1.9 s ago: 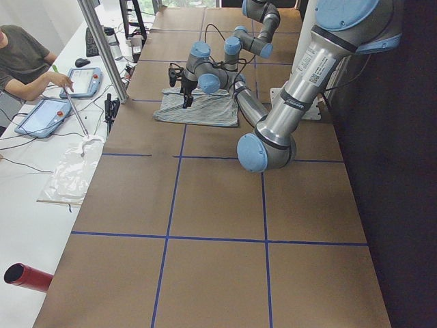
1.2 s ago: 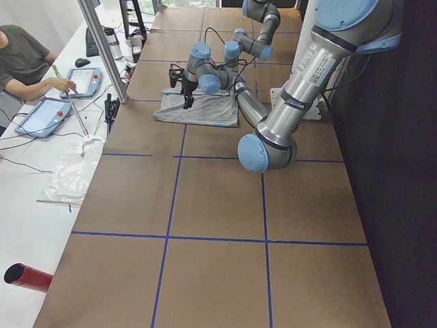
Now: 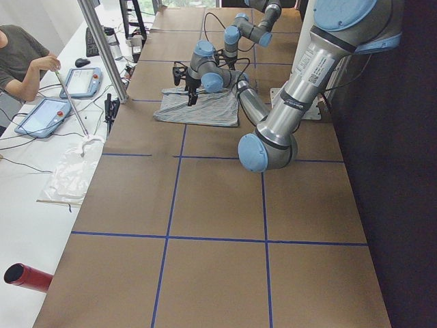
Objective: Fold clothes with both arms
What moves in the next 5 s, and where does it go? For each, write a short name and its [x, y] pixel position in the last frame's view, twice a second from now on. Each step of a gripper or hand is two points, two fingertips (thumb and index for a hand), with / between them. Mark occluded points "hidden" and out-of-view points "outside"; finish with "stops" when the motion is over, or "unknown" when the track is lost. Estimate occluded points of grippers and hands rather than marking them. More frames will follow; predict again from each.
person's hand: [57, 63]/[59, 68] [63, 71]/[67, 78] [69, 80]/[74, 87] [73, 85]/[79, 94] [74, 85]/[80, 94] [64, 70]/[68, 76] [37, 52]/[37, 53] [5, 37]/[1, 32] stops
robot's left gripper: [189, 106]/[187, 92] [190, 105]/[187, 91] [190, 105]/[187, 91] [190, 108]/[188, 94] [189, 109]/[187, 95] [189, 109]/[187, 95] [189, 110]/[188, 96] [194, 118]/[193, 104] [220, 121]/[214, 109] [234, 124]/[226, 114] [235, 127]/[226, 118]
robot's right gripper: [232, 78]/[229, 67] [219, 85]/[216, 74] [208, 93]/[205, 82] [205, 95]/[201, 83] [204, 93]/[201, 81] [203, 83]/[200, 72] [199, 79]/[195, 68] [196, 81]/[193, 70] [206, 75]/[204, 66] [210, 72]/[210, 64] [210, 72]/[210, 64]

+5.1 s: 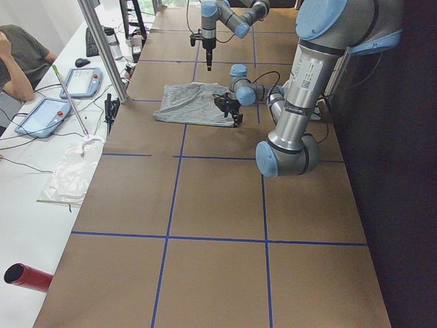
robot's left gripper: [235, 127]/[227, 118] [236, 127]/[229, 118] [237, 126]/[230, 119] [233, 122]/[233, 121] [235, 118]/[235, 117] [235, 115]/[235, 115] [236, 112]/[235, 112] stops
robot's right gripper: [210, 72]/[210, 64] [210, 72]/[210, 64] [210, 72]/[210, 64] [210, 72]/[210, 64] [213, 74]/[214, 66] [221, 83]/[228, 76] [225, 91]/[235, 86] [226, 93]/[236, 88] [227, 95]/[238, 90] stops

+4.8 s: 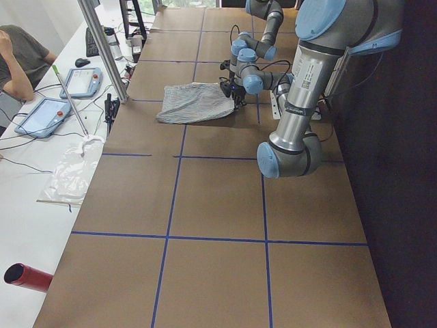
striped shirt: [197, 103] [198, 103] [198, 103] [201, 103] [209, 103] [217, 103] [213, 104] [209, 105] [207, 105] stops
robot's left gripper: [236, 110]/[236, 109] [236, 109]/[236, 109] [236, 109]/[236, 109] [236, 109]/[236, 108] [243, 105]/[243, 105] [258, 102]/[258, 102] [245, 100]/[245, 100] [228, 102]/[228, 101] [218, 103]/[217, 102] [180, 114]/[175, 108] [176, 117]/[167, 104]
robot's right gripper: [229, 97]/[239, 92] [230, 97]/[239, 92] [234, 96]/[235, 96] [234, 96]/[234, 95] [240, 90]/[241, 90] [250, 88]/[251, 88] [239, 85]/[239, 84] [226, 86]/[227, 86] [213, 87]/[213, 86] [183, 86]/[189, 85] [176, 80]/[186, 77]

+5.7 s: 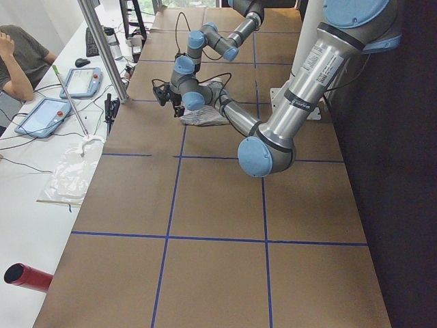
robot's left gripper: [176, 117]/[167, 103] [176, 116]/[168, 102] [176, 116]/[168, 102] [176, 117]/[168, 103] [176, 117]/[168, 103] [176, 117]/[168, 102] [177, 113]/[169, 99] [175, 114]/[168, 99] [161, 134]/[161, 117] [143, 174]/[153, 156] [152, 219]/[168, 199]
robot's right gripper: [192, 89]/[194, 78] [196, 92]/[194, 80] [194, 90]/[191, 78] [196, 92]/[193, 80] [199, 94]/[196, 83] [198, 94]/[195, 82] [188, 84]/[185, 72] [178, 70]/[176, 59] [177, 41]/[175, 33] [192, 13]/[189, 8] outside

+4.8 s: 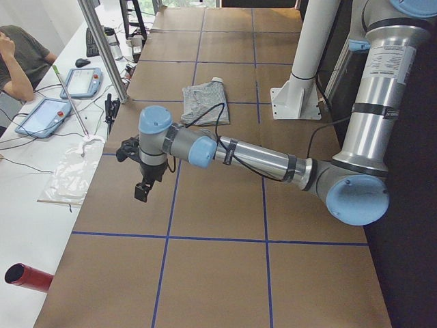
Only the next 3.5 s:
robot's left gripper: [144, 202]/[158, 183] [164, 233]/[178, 212] [174, 250]/[185, 226] [179, 238]/[186, 214] [183, 237]/[189, 213] [188, 242]/[193, 217] stops
robot's right gripper: [202, 4]/outside outside [221, 0]/outside [222, 2]/outside [223, 2]/outside [220, 3]/outside stops

